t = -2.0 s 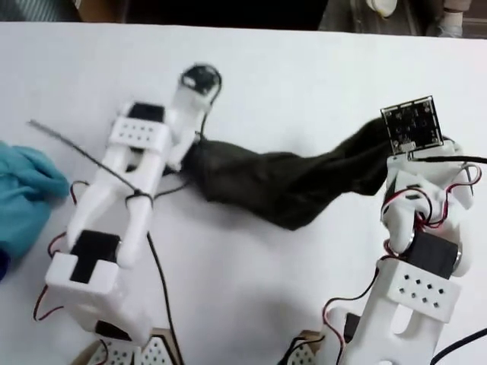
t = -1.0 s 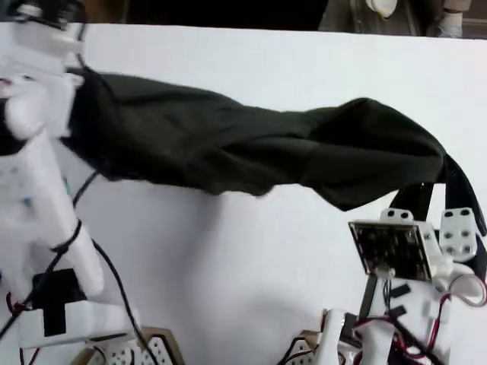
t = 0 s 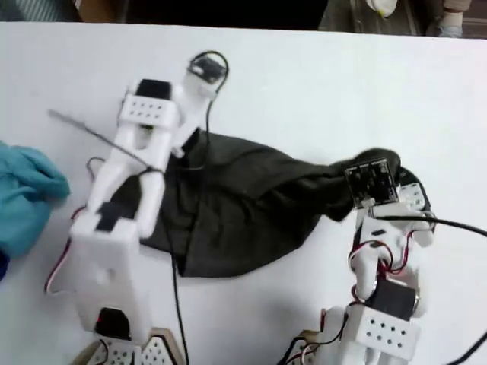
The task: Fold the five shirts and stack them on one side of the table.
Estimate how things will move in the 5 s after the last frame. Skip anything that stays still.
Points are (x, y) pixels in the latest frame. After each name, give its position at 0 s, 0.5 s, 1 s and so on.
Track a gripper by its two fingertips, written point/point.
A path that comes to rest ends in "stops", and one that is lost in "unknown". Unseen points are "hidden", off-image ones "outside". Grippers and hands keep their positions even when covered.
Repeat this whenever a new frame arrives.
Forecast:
left gripper: (186, 141)/(193, 144) (179, 140)/(210, 153) (198, 205)/(221, 227) (194, 211)/(216, 234) (194, 211)/(212, 231) (201, 201)/(212, 211) (196, 199)/(217, 220) (197, 203)/(215, 219) (200, 206)/(211, 216) (199, 204)/(205, 211) (189, 199)/(195, 205)
right gripper: (386, 162)/(394, 160) (382, 163)/(390, 161) (399, 163)/(408, 162) stops

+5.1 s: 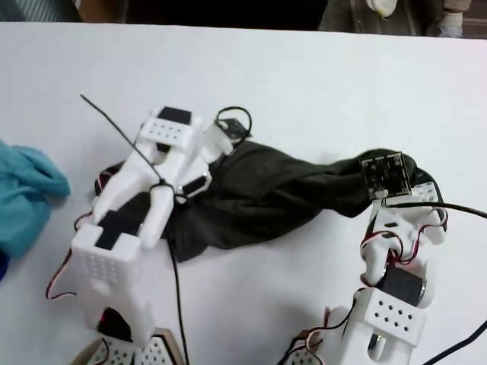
dark olive T-shirt: (240, 192) (246, 186) (263, 150) (254, 169) (251, 203) (261, 225) (270, 248) (285, 257) (255, 221) (261, 152) (253, 153)
left gripper: (187, 198)/(193, 204) (182, 174)/(188, 179) (104, 126)/(112, 131) (21, 116)/(30, 118) (10, 115)/(20, 116) (16, 126)/(26, 127) (22, 137)/(32, 138) (2, 170)/(13, 169) (2, 121)/(12, 122) (108, 74)/(115, 78) (116, 75)/(122, 79)
right gripper: (399, 163)/(408, 162) (407, 150)/(415, 148) (471, 93)/(477, 94) (485, 96)/(485, 100) (485, 126)/(485, 132) (485, 169)/(485, 175) (485, 213)/(485, 219) (485, 240)/(485, 246) (485, 125)/(485, 132) (455, 29)/(464, 30) (429, 36)/(437, 35)

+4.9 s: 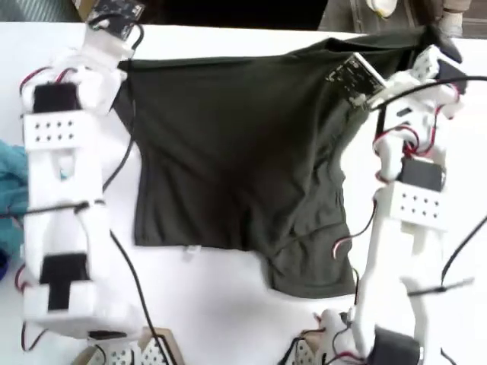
dark olive T-shirt: (253, 153) (254, 153) (254, 152) (255, 152) (252, 152) (251, 172) (224, 175) (206, 180) (197, 190) (188, 199) (184, 203)
left gripper: (119, 75)/(125, 79) (106, 76)/(112, 80) (93, 77)/(99, 82) (80, 78)/(87, 83) (48, 83)/(55, 87) (8, 106)/(10, 109) (24, 94)/(29, 98) (41, 91)/(48, 95) (48, 100)/(54, 104) (55, 109)/(61, 113) (58, 114)/(64, 117)
right gripper: (425, 36)/(434, 34) (443, 38)/(451, 38) (461, 40)/(469, 41) (479, 42)/(485, 44) (485, 37)/(485, 40) (485, 77)/(485, 82) (485, 45)/(485, 60) (432, 46)/(437, 60) (341, 82)/(355, 86) (250, 119)/(272, 112) (200, 139)/(221, 129)

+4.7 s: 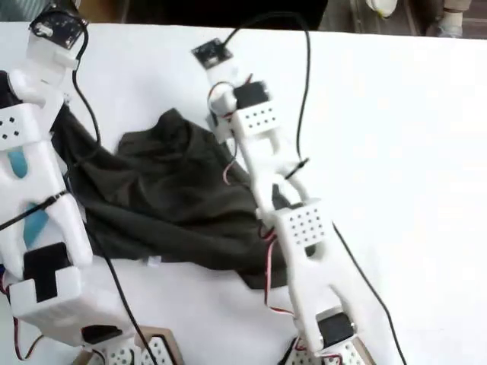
dark olive T-shirt: (185, 202) (184, 203) (183, 204) (184, 198) (226, 178) (264, 163) (281, 162) (270, 177) (267, 184) (264, 191) (264, 199)
left gripper: (58, 113)/(64, 116) (58, 114)/(64, 118) (59, 116)/(65, 120) (63, 118)/(69, 122) (103, 119)/(110, 124) (70, 118)/(77, 122) (40, 116)/(49, 120) (48, 114)/(56, 118) (88, 134)/(96, 139) (128, 154)/(135, 159) (152, 186)/(158, 192)
right gripper: (213, 134)/(239, 122) (192, 142)/(209, 134) (171, 151)/(179, 146) (215, 123)/(221, 119) (321, 74)/(328, 71) (404, 52)/(414, 51) (444, 42)/(456, 41) (433, 37)/(444, 36) (418, 66)/(427, 64) (404, 94)/(410, 91) (385, 132)/(391, 129)

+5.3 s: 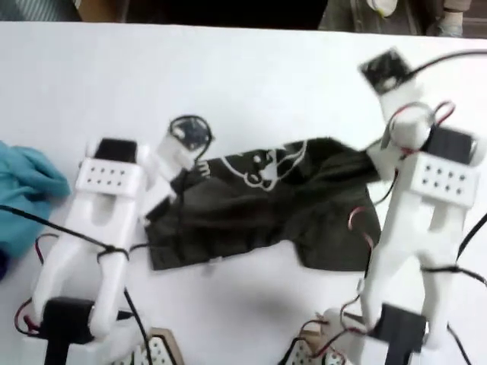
left gripper: (151, 216)/(157, 221) (151, 236)/(159, 243) (142, 214)/(158, 232) (139, 193)/(162, 215) (141, 179)/(164, 199) (144, 172)/(161, 186) (147, 164)/(159, 174) (135, 160)/(154, 175) (129, 164)/(156, 183) (140, 181)/(171, 193) (139, 194)/(165, 207)
right gripper: (371, 164)/(377, 160) (365, 209)/(371, 205) (369, 216)/(387, 206) (358, 198)/(381, 187) (349, 185)/(371, 174) (347, 185)/(368, 175) stops

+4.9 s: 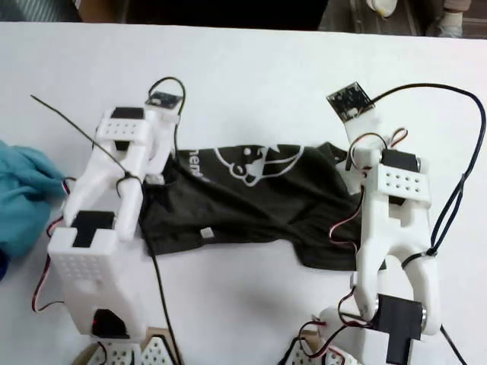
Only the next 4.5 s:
left gripper: (139, 192)/(167, 205) (136, 201)/(156, 214) (133, 205)/(155, 221) (145, 213)/(167, 229) (157, 221)/(179, 236) (154, 233)/(171, 248) (152, 236)/(170, 252) (141, 212)/(160, 227) (129, 191)/(149, 204) (117, 177)/(136, 186)
right gripper: (346, 186)/(364, 176) (347, 184)/(365, 174) (348, 181)/(365, 171) (349, 181)/(366, 171) (349, 181)/(367, 171) (349, 181)/(367, 171) (349, 181)/(367, 171) (353, 181)/(371, 172) (359, 179)/(378, 170) (370, 167)/(390, 160)

